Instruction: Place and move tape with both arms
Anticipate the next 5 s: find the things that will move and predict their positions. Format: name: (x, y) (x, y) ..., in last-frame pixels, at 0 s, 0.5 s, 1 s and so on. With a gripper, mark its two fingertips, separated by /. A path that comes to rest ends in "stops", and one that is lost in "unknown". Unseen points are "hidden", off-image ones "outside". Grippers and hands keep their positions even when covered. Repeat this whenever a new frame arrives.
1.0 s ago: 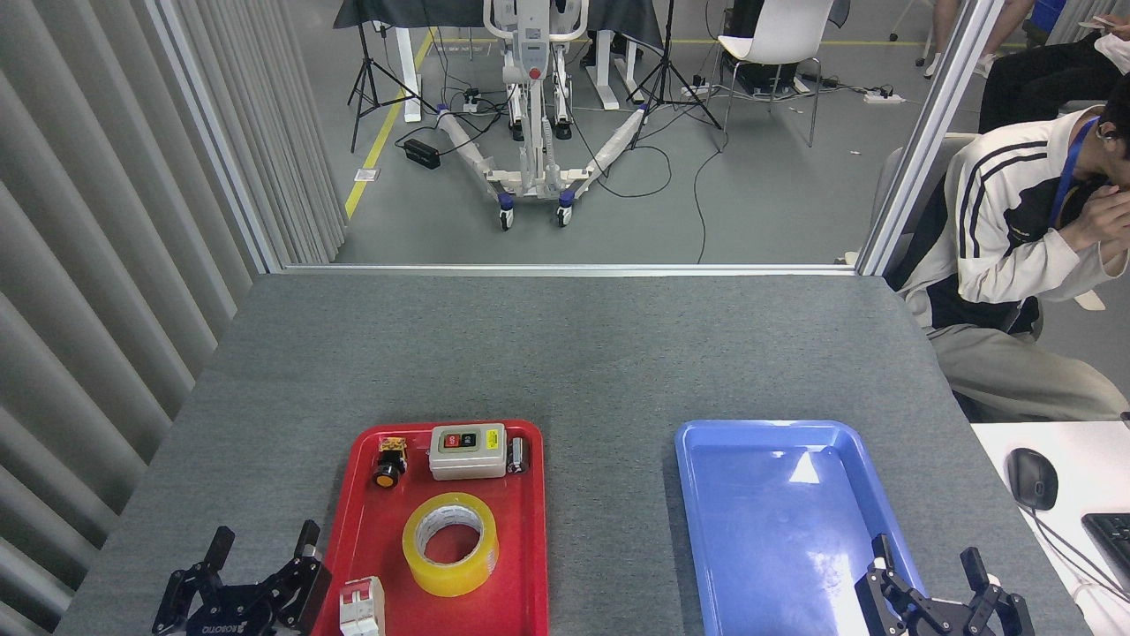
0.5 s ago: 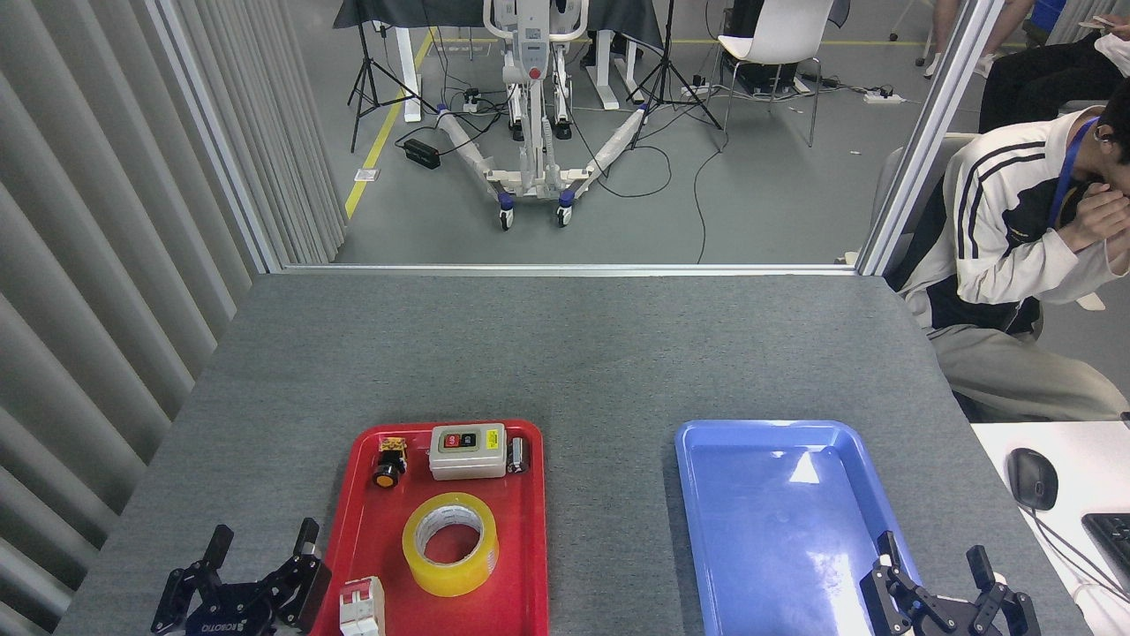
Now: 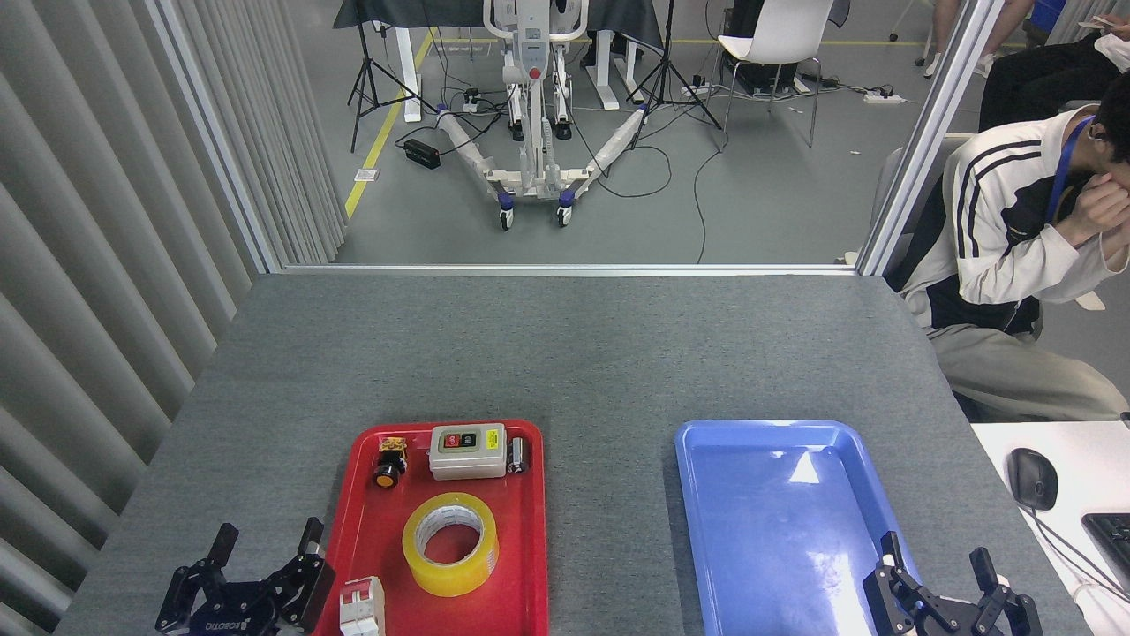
yellow tape roll: (450, 544) (450, 544) (450, 544) (450, 544) (450, 544) (462, 553) (573, 539) (633, 542) (677, 563) (694, 577) (676, 584)
robot's left gripper: (233, 521)/(311, 516) (282, 487)/(356, 487) (343, 493)/(410, 499) (363, 513)/(427, 522) (375, 524)/(429, 531) (432, 540)/(432, 540) (561, 503)/(561, 503) (619, 516)/(619, 516) (666, 533)/(666, 533) (681, 547)/(681, 547) (632, 488)/(663, 528)
robot's right gripper: (975, 546)/(891, 532) (979, 547)/(895, 532) (1011, 546)/(924, 529) (1011, 548)/(925, 532) (1007, 552)/(921, 536) (1006, 558)/(920, 543) (999, 547)/(913, 535) (906, 545)/(842, 580) (768, 566)/(722, 634) (672, 598)/outside (653, 626)/(653, 626)

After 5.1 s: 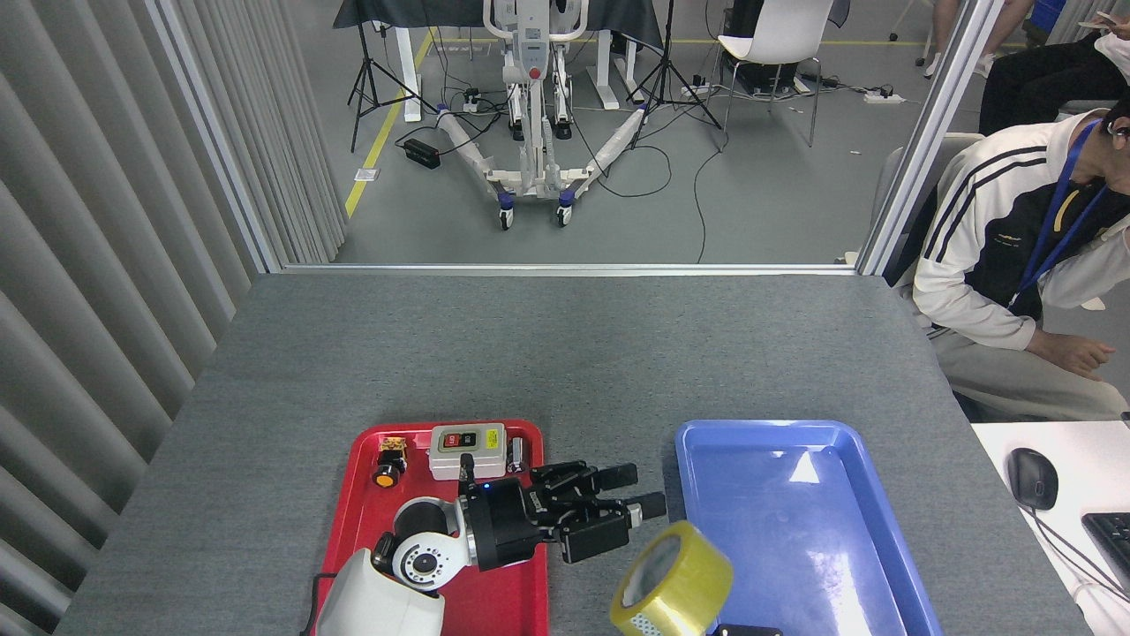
yellow tape roll: (671, 585) (751, 547) (876, 515) (864, 554) (825, 560) (772, 563) stops
robot's left gripper: (626, 465)/(658, 501) (482, 397)/(511, 412) (257, 477)/(340, 472) (256, 498)/(341, 495) (257, 489)/(343, 487) (259, 482)/(345, 481) (263, 482)/(349, 482) (266, 483)/(351, 483) stops
robot's right gripper: (651, 633)/(651, 633) (728, 578)/(728, 578) (852, 548)/(852, 548) (848, 575)/(840, 580) (855, 541)/(794, 568) (856, 519)/(795, 546) (963, 480)/(886, 482) (1031, 466)/(944, 457) (1029, 474)/(942, 465) (974, 496)/(894, 497) (951, 492)/(872, 496)

